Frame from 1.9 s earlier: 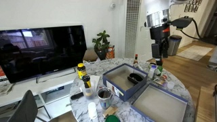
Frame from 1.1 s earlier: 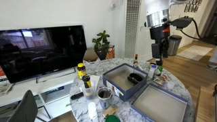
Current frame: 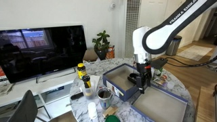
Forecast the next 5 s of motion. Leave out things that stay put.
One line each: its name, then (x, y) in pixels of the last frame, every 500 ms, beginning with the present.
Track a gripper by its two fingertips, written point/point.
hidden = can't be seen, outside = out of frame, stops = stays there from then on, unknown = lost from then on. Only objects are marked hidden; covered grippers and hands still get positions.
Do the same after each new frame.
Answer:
blue shoebox lid: (161, 105) (161, 105) (161, 105) (161, 105) (161, 105) (162, 106) (164, 107) stops
gripper: (149, 86)/(143, 93) (148, 99)/(144, 107) (147, 100)/(143, 109) (145, 103)/(139, 110) (143, 105)/(137, 110) (142, 110)/(139, 112) (141, 113)/(141, 113) (144, 116)/(141, 117) (147, 106)/(138, 109) (148, 100)/(136, 101) (147, 99)/(137, 99)

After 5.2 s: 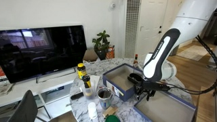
blue shoebox lid: (165, 108) (165, 105) (164, 101) (165, 99) (166, 97) (164, 96) (157, 89) (151, 79) (144, 68) (137, 59) (129, 56)
gripper: (147, 100)/(138, 100) (144, 100)/(142, 100) (143, 98)/(143, 98) (145, 93)/(145, 92) (150, 89)/(149, 89) (149, 89)/(148, 89) (144, 78)/(144, 78) (139, 52)/(139, 52) (140, 44)/(139, 44) (135, 37)/(135, 36) (127, 37)/(127, 36)

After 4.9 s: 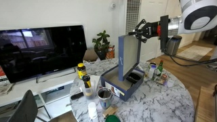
blue shoebox lid: (130, 55) (126, 57) (126, 57) (122, 56) (121, 55) (119, 55) (118, 56) (118, 54) (117, 55) stops
gripper: (129, 35)/(129, 35) (125, 38)/(125, 37) (125, 38)/(125, 37) (121, 38)/(121, 38) (120, 38)/(120, 38) (118, 40)/(118, 40) (117, 40)/(117, 40) (118, 39)/(118, 39) (117, 40)/(117, 39) stops

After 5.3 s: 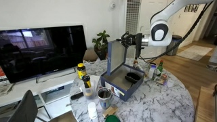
blue shoebox lid: (117, 56) (116, 57) (115, 57) (114, 58) (114, 58) stops
gripper: (116, 41)/(116, 40) (116, 41)/(116, 41) (114, 44)/(114, 43) (114, 43)/(114, 43) (114, 42)/(114, 42) (113, 44)/(113, 43) (113, 44)/(113, 44) (112, 44)/(112, 44) (113, 44)/(113, 44) stops

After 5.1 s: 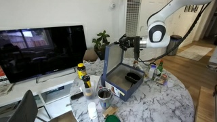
blue shoebox lid: (114, 59) (114, 60) (116, 62) (125, 69) (127, 67) (129, 69) (132, 70) (133, 70) (133, 70) (134, 68) (135, 62)
gripper: (114, 44)/(114, 43) (115, 45)/(115, 45) (119, 49)/(119, 48) (124, 58)/(123, 58) (129, 63)/(126, 59) (140, 66)/(132, 58) (147, 64)/(138, 57) (149, 68)/(139, 62) (147, 72)/(138, 68) (142, 67)/(138, 66) (138, 53)/(138, 53)

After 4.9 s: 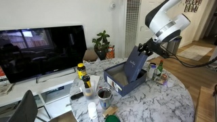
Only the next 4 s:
blue shoebox lid: (136, 64) (134, 50) (131, 41) (129, 43) (129, 46) (127, 49) (126, 52) (124, 56) (122, 58)
gripper: (138, 55)/(138, 55) (137, 36)/(137, 36) (135, 28)/(135, 28) (134, 32)/(134, 32) (135, 33)/(135, 33) (133, 37)/(133, 37) (131, 40)/(131, 40) (129, 44)/(129, 44) (128, 46)/(128, 46)

